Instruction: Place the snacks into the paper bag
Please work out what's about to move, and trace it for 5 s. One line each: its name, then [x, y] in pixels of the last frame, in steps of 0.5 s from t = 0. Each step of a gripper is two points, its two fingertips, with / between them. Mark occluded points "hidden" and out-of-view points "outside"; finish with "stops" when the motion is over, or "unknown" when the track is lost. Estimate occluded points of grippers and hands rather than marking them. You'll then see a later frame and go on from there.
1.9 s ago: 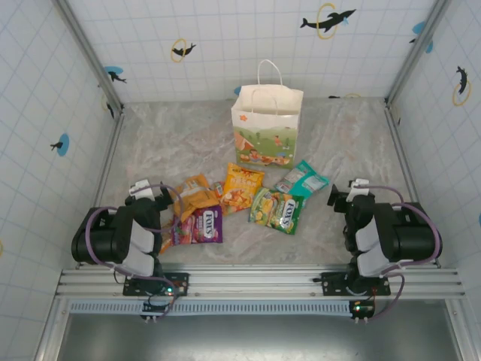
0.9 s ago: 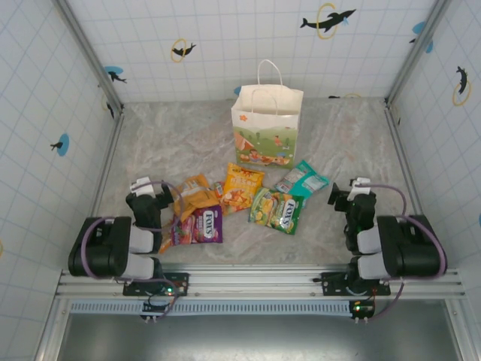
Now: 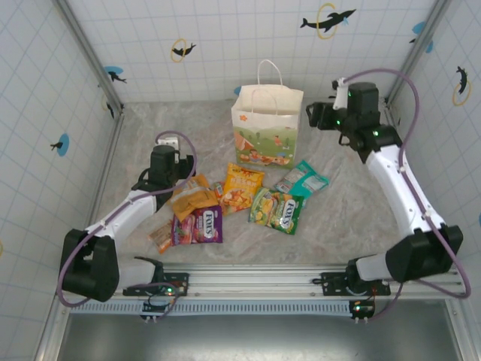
illustrated paper bag: [267, 126] [267, 126] [267, 126] [275, 128] [298, 120] [335, 132] [354, 141] [355, 142] [352, 143] [352, 145] [351, 147]
robot's left gripper: [170, 159]/[192, 157] [169, 162]/[191, 160] [169, 162]/[191, 160] [169, 163]/[191, 161] [172, 163]/[193, 161] [175, 163]/[196, 162] [179, 165]/[199, 164] [180, 164]/[200, 163] [182, 164]/[201, 163] [188, 165]/[206, 165] [196, 167]/[212, 167]
robot's right gripper: [308, 108]/[331, 109] [291, 91]/[308, 95] [291, 103]/[301, 105] [305, 103]/[305, 103] [340, 109]/[340, 109] [372, 112]/[372, 112] [404, 139]/[404, 139] [385, 143]/[385, 143] [382, 143]/[392, 152] [372, 123]/[391, 129] [341, 138]/[359, 137]

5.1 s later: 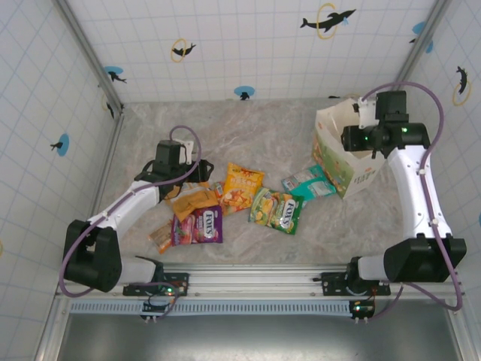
illustrated paper bag: [350, 147] [352, 145] [352, 146] [352, 147] [358, 151] [357, 151] [358, 151] [360, 151] [361, 150] [361, 150] [358, 146]
robot's left gripper: [196, 167]/[213, 167] [196, 167]/[213, 167] [197, 167]/[213, 167] [201, 167]/[216, 167] [210, 164]/[223, 164] [216, 169]/[229, 169] [257, 174]/[267, 180] [286, 170]/[297, 176] [293, 175]/[305, 181] [295, 175]/[305, 183] [304, 183]/[305, 183]
robot's right gripper: [341, 139]/[359, 137] [361, 134]/[382, 134] [353, 133]/[373, 132] [342, 145]/[360, 143] [340, 151]/[347, 150] [341, 150]/[342, 150] [349, 152]/[350, 153] stops

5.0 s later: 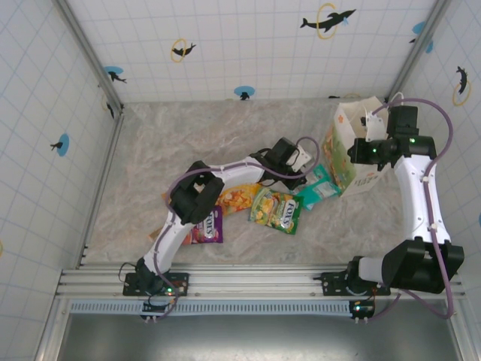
illustrated paper bag: [358, 146] [342, 150] [322, 146] [321, 146] stops
teal snack packet: [313, 187] [289, 179] [259, 147] [253, 142] [254, 135] [263, 130] [272, 132] [282, 128] [314, 111] [345, 104] [333, 125]
robot's left gripper: [304, 183]/[305, 183] [281, 174]/[281, 174] [250, 145]/[251, 145] [241, 141]/[242, 141] [242, 136]/[243, 136] [247, 131]/[248, 131] [253, 133]/[253, 134] [255, 134]/[256, 136] [240, 131]/[253, 136] [232, 133]/[247, 137] [231, 141]/[246, 144]
robot's right gripper: [348, 152]/[348, 152] [332, 155]/[332, 155] [305, 152]/[306, 152] [295, 137]/[308, 137] [305, 126]/[322, 125] [300, 139]/[318, 133] [278, 143]/[287, 135] [283, 139]/[285, 137] [329, 110]/[334, 109] [354, 102]/[360, 103] [333, 121]/[334, 121]

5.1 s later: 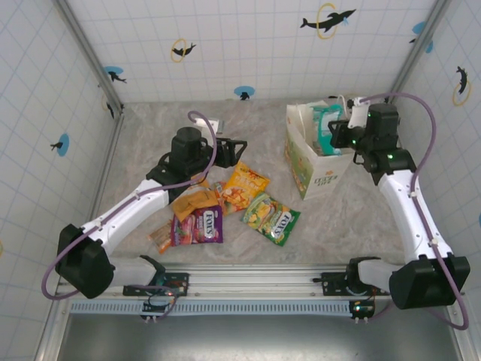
green Fox's candy packet: [271, 218] [271, 218] [271, 218] [271, 218] [272, 218] [271, 211] [260, 195] [243, 182] [238, 185] [242, 190] [249, 186]
robot's left gripper: [231, 141]/[246, 144] [230, 141]/[245, 144] [232, 155]/[247, 157] [231, 211]/[243, 210] [240, 219]/[251, 219] [252, 217]/[253, 217] [248, 192]/[250, 193] [228, 183]/[230, 185] [219, 177]/[220, 179] [222, 180]/[223, 182] [226, 180]/[227, 182]
robot's right gripper: [329, 124]/[331, 124] [312, 125]/[321, 125] [305, 132]/[315, 130] [301, 156]/[311, 153] [299, 159]/[308, 154] [300, 159]/[309, 155] [306, 160]/[315, 154] [279, 181]/[286, 169] [265, 188]/[272, 170] [253, 196]/[256, 177] [247, 192]/[248, 187]

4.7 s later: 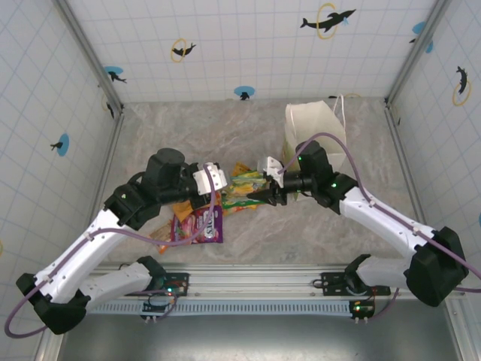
green Fox's candy packet: [244, 190] [251, 183] [274, 153] [300, 120] [311, 114] [319, 110] hidden hidden hidden hidden hidden
yellow-orange snack packet: [245, 187] [245, 187] [245, 187] [245, 187] [245, 187] [245, 187] [245, 187] [245, 186] [246, 186] [244, 179] [239, 163]
robot's left gripper: [225, 180]/[225, 182] [227, 177]/[228, 182] [210, 158]/[228, 178] [210, 169]/[231, 181] [218, 174]/[237, 181] [213, 174]/[231, 176] [221, 168]/[234, 166] [231, 170]/[242, 167] [238, 173]/[243, 171] [242, 168]/[242, 168] [236, 144]/[236, 144]
robot's right gripper: [248, 196]/[249, 179] [250, 191]/[250, 187] [274, 161]/[277, 157] [309, 117]/[315, 114] [331, 104]/[336, 104] [317, 119]/[324, 119] [311, 121]/[321, 121] [310, 123]/[321, 121] [309, 126]/[319, 124] [314, 126]/[325, 123] [296, 143]/[308, 134]

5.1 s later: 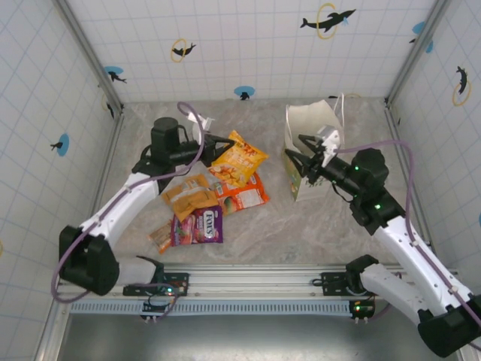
yellow-orange snack packet: [238, 159] [236, 166] [234, 171] [243, 160] [280, 131] [318, 106] [321, 128] [320, 151] stops
robot's left gripper: [233, 143]/[233, 143] [228, 153]/[228, 153] [231, 158]/[231, 158] [229, 153]/[232, 159] [212, 140]/[226, 148] [205, 156]/[221, 157] [202, 159]/[219, 159] [197, 165]/[214, 163] [170, 195]/[182, 183] [169, 208]/[177, 192] [174, 211]/[178, 200]
robot's right gripper: [286, 150]/[299, 138] [257, 171]/[267, 153] [245, 176]/[248, 165] [248, 170]/[248, 169] [292, 137]/[294, 136] [332, 110]/[334, 109] [321, 116]/[334, 113] [300, 129]/[311, 124] [249, 166]/[259, 155] [240, 174]/[249, 164] [239, 175]/[248, 165]

